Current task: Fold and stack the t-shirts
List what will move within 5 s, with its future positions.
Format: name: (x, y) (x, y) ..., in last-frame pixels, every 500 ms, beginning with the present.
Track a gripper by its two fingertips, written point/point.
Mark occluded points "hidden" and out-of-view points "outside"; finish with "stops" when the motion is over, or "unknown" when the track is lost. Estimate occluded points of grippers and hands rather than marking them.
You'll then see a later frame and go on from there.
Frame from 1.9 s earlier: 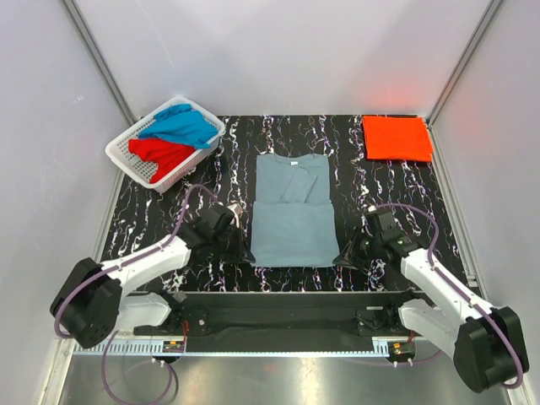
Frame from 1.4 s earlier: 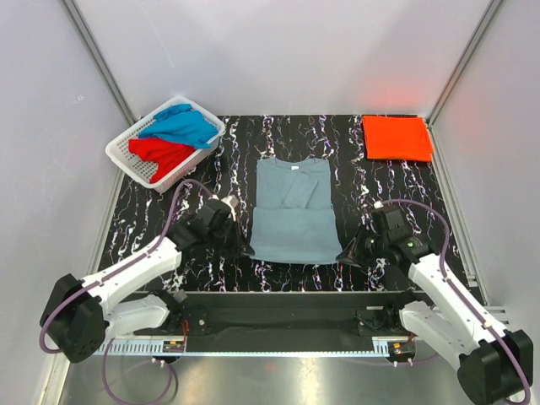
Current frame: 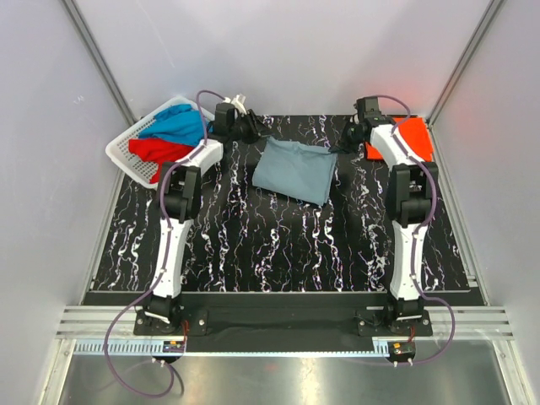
grey-blue t-shirt: (295, 170) (296, 170) (296, 170) (299, 167) (301, 168) (302, 170) (299, 175) (292, 196) (289, 208) stops
robot's left gripper: (269, 134)/(272, 132) (264, 131)/(273, 127) (278, 162)/(286, 162) (279, 161)/(288, 160) (261, 156)/(274, 154) (258, 172)/(272, 171) (265, 177)/(266, 176) (248, 225)/(257, 221) (242, 189)/(256, 188) (246, 180)/(259, 181) (254, 181)/(254, 181)
robot's right gripper: (331, 151)/(331, 151) (335, 147)/(345, 155) (323, 178)/(334, 185) (323, 194)/(330, 199) (327, 200)/(327, 200) (324, 197)/(334, 204) (325, 203)/(325, 203) (331, 230)/(335, 233) (328, 188)/(338, 193) (320, 188)/(330, 190) (322, 182)/(322, 182)

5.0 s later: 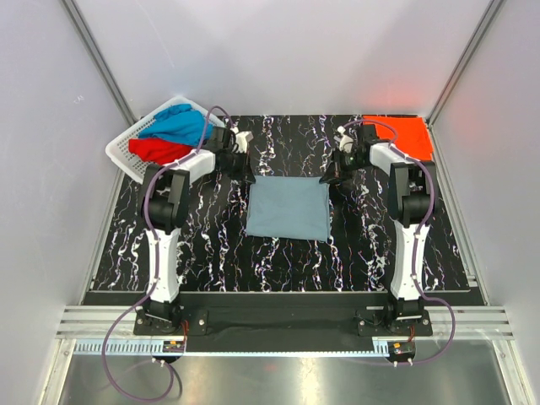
grey-blue t-shirt: (289, 208) (290, 205) (290, 205) (290, 205) (290, 204) (288, 202) (290, 201) (306, 191) (331, 176) (353, 160) (372, 146)
robot's left gripper: (254, 181)/(254, 181) (248, 178)/(255, 176) (244, 171)/(253, 170) (253, 223)/(262, 222) (250, 221)/(259, 219) (248, 218)/(257, 215) (248, 218)/(257, 215) (234, 186)/(248, 183) (227, 188)/(241, 186) (228, 192)/(242, 191) (229, 193)/(242, 192)
robot's right gripper: (322, 182)/(322, 182) (322, 177)/(328, 180) (322, 173)/(335, 179) (319, 179)/(334, 186) (312, 183)/(325, 188) (314, 187)/(322, 191) (320, 193)/(320, 193) (334, 177)/(334, 177) (355, 155)/(355, 155) (373, 141)/(373, 141) (392, 123)/(392, 123)

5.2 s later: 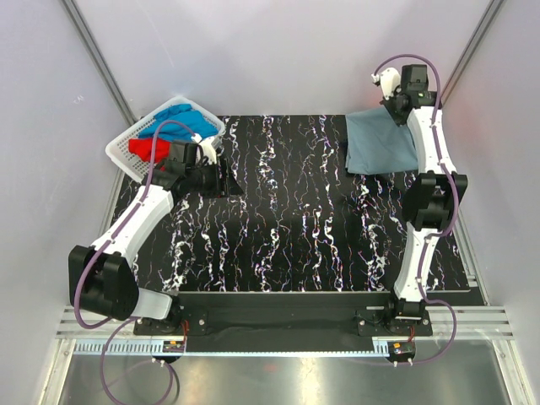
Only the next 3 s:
robot's left gripper: (229, 193)/(243, 192) (229, 194)/(243, 193) (229, 194)/(243, 193) (228, 194)/(242, 193) (225, 163)/(242, 165) (216, 171)/(237, 173) (212, 183)/(233, 186)
robot's right gripper: (400, 119)/(400, 119) (410, 112)/(410, 112) (419, 113)/(424, 110) (418, 115)/(434, 113) (393, 106)/(419, 117) (363, 166)/(382, 181) (360, 174)/(378, 187)

